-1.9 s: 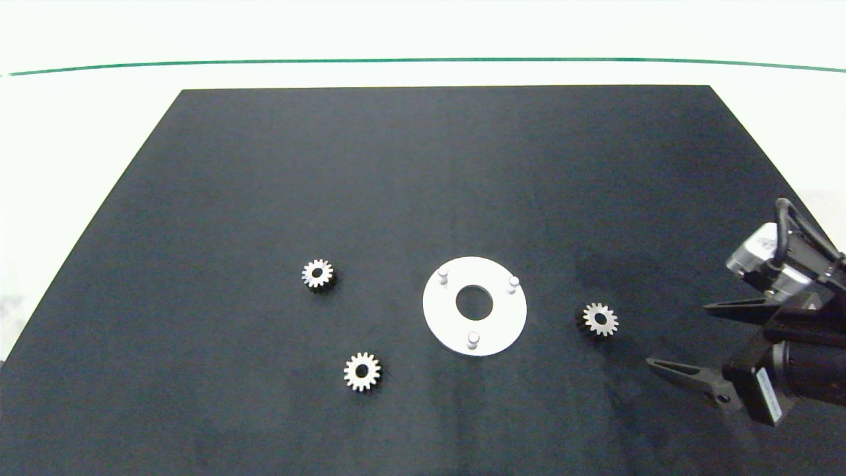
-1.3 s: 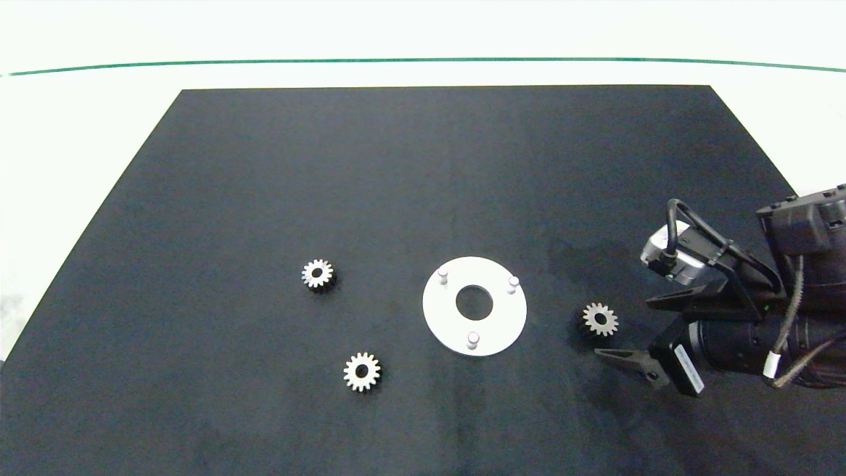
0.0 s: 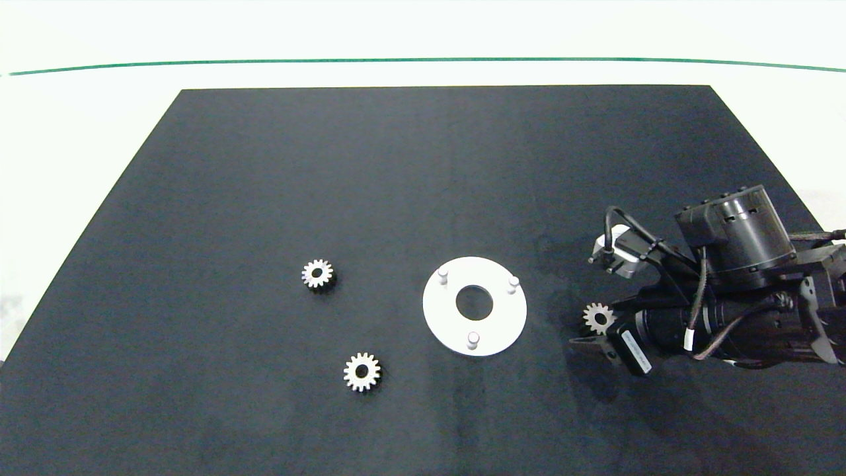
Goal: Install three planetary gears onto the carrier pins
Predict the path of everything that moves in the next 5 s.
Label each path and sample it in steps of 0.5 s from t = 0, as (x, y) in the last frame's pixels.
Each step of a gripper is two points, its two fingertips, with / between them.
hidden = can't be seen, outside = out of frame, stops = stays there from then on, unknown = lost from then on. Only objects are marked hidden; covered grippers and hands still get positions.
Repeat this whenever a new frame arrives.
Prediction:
small metal gear: (598, 319) (596, 318) (595, 317) (595, 317) (599, 306) (606, 286) (604, 268) (548, 264) (523, 267) stops
robot's right gripper: (578, 338)/(617, 303) (581, 333)/(613, 306) (584, 325)/(608, 305) (587, 322)/(604, 308) (591, 320)/(600, 313) (599, 314)/(606, 309) (604, 264)/(612, 258) (542, 260)/(550, 253) (521, 267)/(529, 261) (519, 273)/(526, 267) (517, 272)/(524, 266)

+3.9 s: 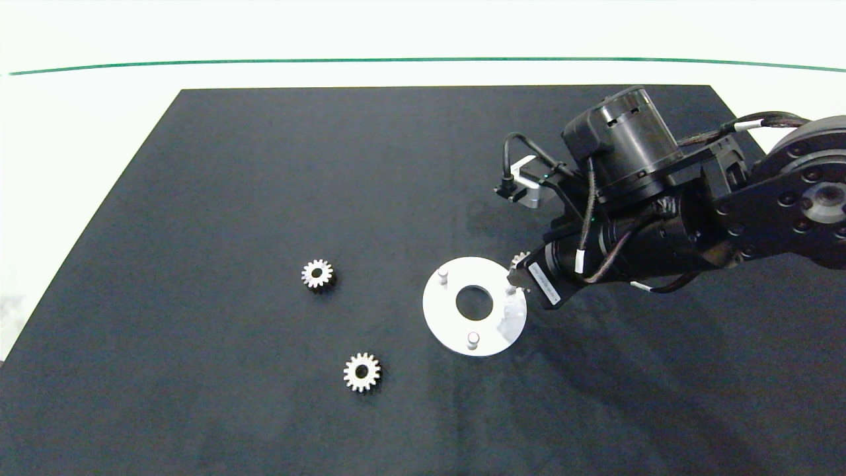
small metal gear: (524, 267) (521, 268) (518, 270) (515, 271) (513, 275) (513, 279) stops
robot's left gripper: outside outside outside outside outside outside outside outside (43, 451)/outside (212, 402)/outside (294, 370)/(341, 456)
robot's right gripper: (522, 266)/(530, 260) (519, 273)/(526, 267) (517, 273)/(524, 267) (512, 269)/(520, 263) (510, 271)/(517, 265) (486, 293)/(537, 251) (490, 291)/(543, 249) (648, 292)/(729, 241) outside outside outside

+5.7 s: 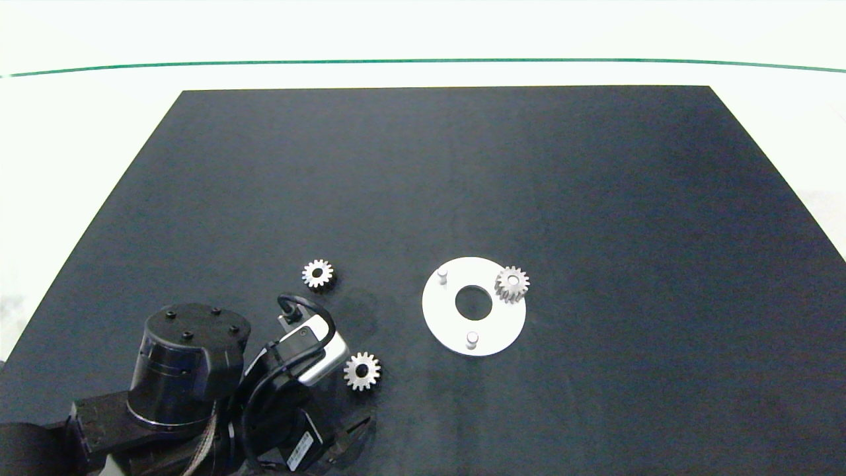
small metal gear: (362, 372) (362, 372) (362, 372) (362, 372) (362, 372) (363, 372) (363, 373) (380, 368) (418, 366) (448, 360) (469, 354)
robot's left gripper: (326, 350)/(370, 422) (338, 348)/(376, 407) (345, 353)/(376, 401) (352, 357)/(377, 396) (358, 361)/(375, 388) (361, 368)/(371, 385) (360, 371)/(365, 379) (379, 371)/(384, 379) (425, 352)/(431, 361) (450, 360)/(456, 369) (475, 347)/(481, 357)

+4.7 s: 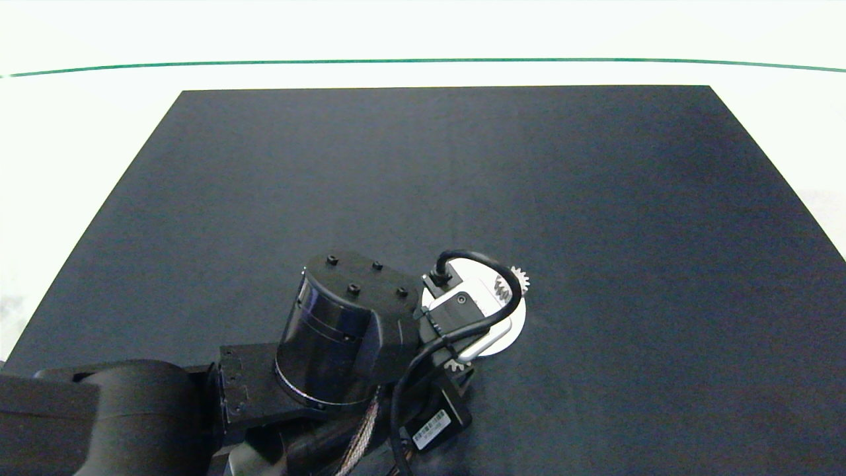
small metal gear: (457, 353) (480, 354) (481, 349) (477, 341) stops
robot's left gripper: (459, 348)/(465, 358) (487, 353)/(493, 363) (494, 347)/(500, 357) (478, 338)/(484, 347) (478, 337)/(484, 346) (477, 338)/(482, 347) (474, 335)/(479, 343) (475, 337)/(480, 345) (457, 307)/(503, 382) (457, 306)/(503, 381) (394, 270)/(441, 343)

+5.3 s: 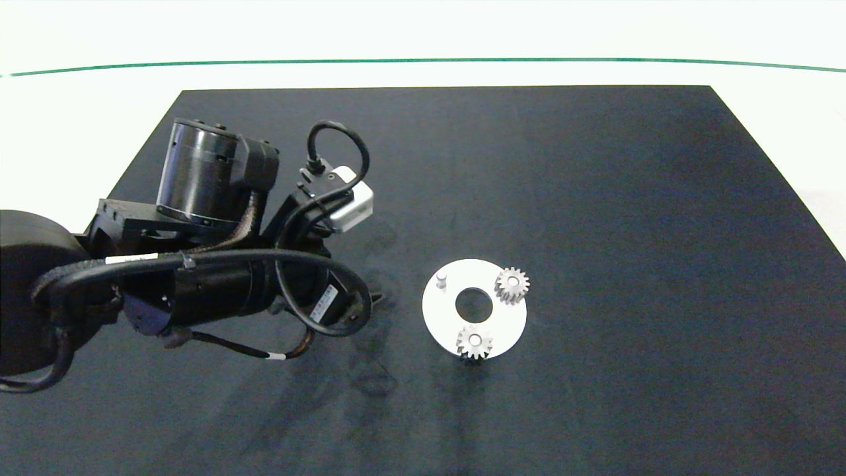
small metal gear: hidden (319, 275) (319, 275) (319, 275) (319, 275) (319, 275) (319, 275) (320, 276) (322, 276) (323, 278) (345, 282)
robot's left gripper: (339, 242)/(388, 303) (312, 240)/(358, 290) (304, 246)/(348, 293) (301, 256)/(344, 302) (304, 263)/(342, 303) (308, 263)/(339, 296) (312, 270)/(336, 296) (317, 272)/(334, 290) (320, 275)/(330, 286) (322, 279)/(327, 284) (341, 286)/(345, 290)

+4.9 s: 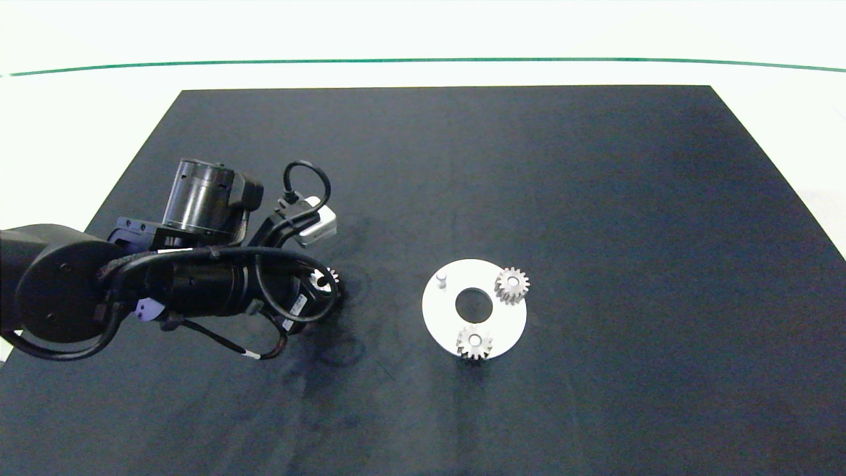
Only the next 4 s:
small metal gear: (324, 283) (400, 280) (429, 274) (439, 271) stops
robot's left gripper: (326, 285)/(329, 290) (403, 283)/(407, 289) (445, 269)/(449, 275) (440, 272)/(444, 277) (442, 272)/(446, 278) (442, 274)/(446, 279) (444, 268)/(448, 273) (425, 244)/(468, 302) (406, 238)/(449, 296)

